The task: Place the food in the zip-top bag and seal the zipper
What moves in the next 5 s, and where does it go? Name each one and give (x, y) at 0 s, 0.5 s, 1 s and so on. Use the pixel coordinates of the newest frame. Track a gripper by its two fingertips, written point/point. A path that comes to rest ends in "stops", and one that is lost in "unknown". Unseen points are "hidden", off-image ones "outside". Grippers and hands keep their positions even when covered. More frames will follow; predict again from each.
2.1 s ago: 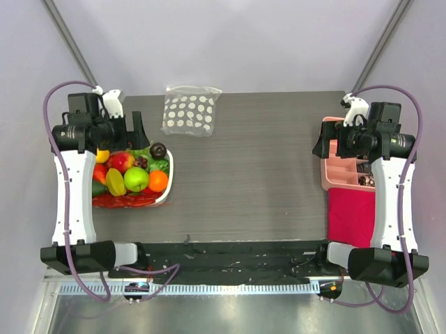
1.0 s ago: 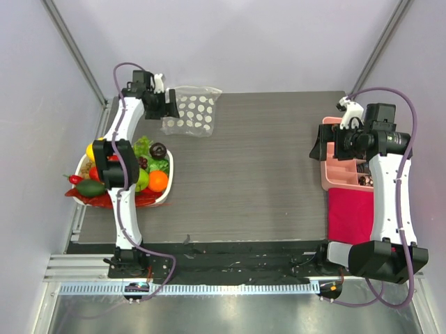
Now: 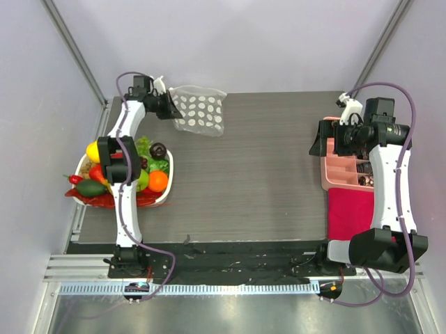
clear polka-dot zip-top bag: (198, 110) (218, 123) (240, 172) (238, 169) (240, 169) (239, 165) (240, 159) (258, 136) (291, 160) (278, 167) (268, 166)
robot's left gripper: (183, 116)/(183, 116) (210, 132)/(210, 132) (211, 158)/(211, 159) (211, 160)/(211, 160) (215, 158)/(215, 159) (216, 153)/(216, 153) (213, 150)/(213, 150) (191, 116)/(214, 131) (193, 143)/(213, 152) (220, 148)/(240, 152) (242, 162)/(247, 163)
robot's right gripper: (311, 152)/(334, 151) (315, 132)/(340, 126) (306, 146)/(325, 137) (297, 190)/(311, 170) (288, 185)/(297, 169) (267, 188)/(272, 172) (268, 167)/(268, 166) (283, 147)/(283, 147) (301, 168)/(301, 168) (271, 163)/(271, 163) (261, 164)/(264, 164)

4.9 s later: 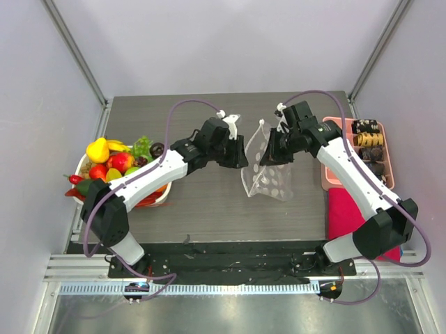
clear polka-dot zip-top bag: (268, 166) (269, 171) (269, 170) (262, 172) (261, 177) (268, 178) (267, 178) (268, 179) (264, 175) stops
robot's left gripper: (241, 162)/(247, 163) (246, 166)/(246, 166) (247, 163)/(247, 163) (230, 164)/(230, 164) (203, 174)/(221, 177) (155, 142)/(175, 160) (130, 140)/(141, 165) (72, 119)/(97, 134) (80, 137)/(101, 144) (87, 153)/(106, 159) (89, 153)/(107, 162)
robot's right gripper: (262, 164)/(262, 164) (259, 153)/(273, 154) (252, 156)/(263, 157) (266, 159)/(266, 159) (268, 166)/(268, 166) (266, 167)/(266, 167) (266, 167)/(266, 167) (265, 169)/(265, 169) (261, 163)/(261, 163) stops

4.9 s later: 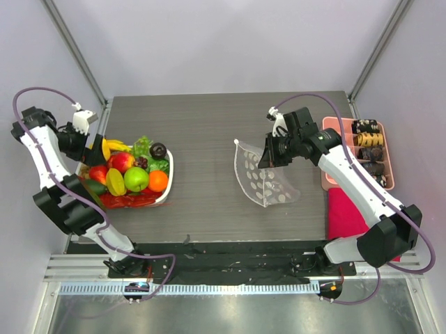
clear polka-dot zip-top bag: (263, 177) (264, 179) (265, 180) (262, 180) (241, 175) (243, 183) (243, 183) (236, 172) (236, 173) stops
yellow pear: (99, 150) (100, 149) (99, 142) (106, 125) (207, 136) (230, 164) (227, 166) (247, 184) (236, 188) stops
robot's left gripper: (89, 153)/(107, 162) (94, 152)/(111, 160) (93, 151)/(108, 157) (100, 121)/(117, 130) (209, 138)/(217, 153) (222, 165)/(232, 178) (217, 163)/(230, 180) (189, 151)/(206, 162) (116, 136)/(141, 140) (88, 122)/(106, 138) (112, 134)/(130, 151)
robot's right gripper: (260, 166)/(260, 166) (260, 168)/(260, 168) (260, 170)/(260, 170) (258, 171)/(258, 171) (239, 159)/(239, 159) (243, 168)/(243, 168) (241, 158)/(241, 158) (240, 155)/(240, 155) (245, 162)/(245, 162) (247, 167)/(247, 167) (248, 167)/(248, 167)

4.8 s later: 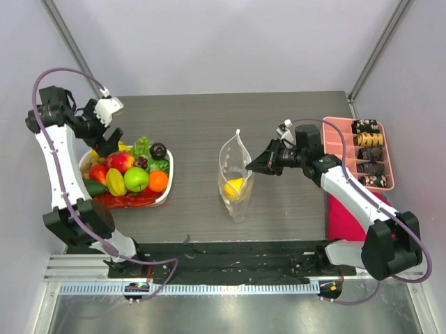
green apple: (136, 179) (136, 179) (136, 179) (136, 179) (136, 180) (137, 181) (155, 148) (230, 161) (250, 161) (233, 177) (243, 193)
robot's left gripper: (103, 130)/(119, 149) (129, 156)/(146, 174) (128, 161)/(144, 181) (128, 167)/(143, 187) (129, 171)/(143, 190) (131, 177)/(143, 193) (139, 146)/(151, 162) (229, 155)/(235, 174) (246, 154)/(253, 173) (221, 175)/(228, 192) (222, 171)/(231, 195)

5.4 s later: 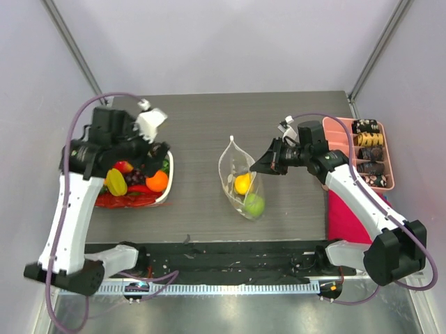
red-yellow mango: (123, 162) (123, 162) (123, 162) (123, 163) (123, 163) (128, 151) (187, 148) (239, 170) (242, 188) stops
robot's left gripper: (143, 147)/(165, 165) (110, 161)/(134, 169) (112, 158)/(136, 165) (114, 158)/(138, 165) (115, 160)/(138, 166) (111, 153)/(133, 159) (190, 133)/(205, 151) (237, 163)/(246, 183) (229, 154)/(239, 177) (139, 137)/(160, 155) (147, 146)/(167, 156)

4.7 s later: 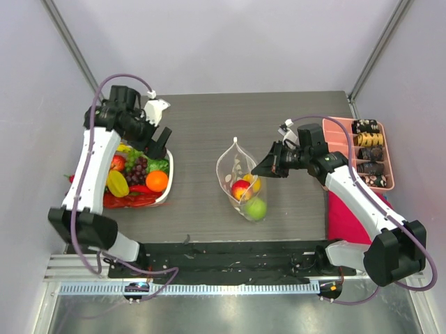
yellow pear: (252, 183) (252, 183) (252, 183) (252, 183) (253, 183) (258, 183) (261, 184) stops
dark purple round fruit: (158, 150) (158, 150) (161, 148) (168, 142) (185, 145) (218, 163) (240, 174) stops
robot's left gripper: (143, 143)/(162, 156) (145, 144)/(165, 154) (150, 148)/(168, 158) (154, 152)/(168, 160) (202, 131)/(214, 144) (235, 162)/(246, 179) (214, 135)/(231, 155) (115, 152)/(142, 163) (99, 183)/(127, 184) (107, 180)/(132, 181) (111, 180)/(134, 182)

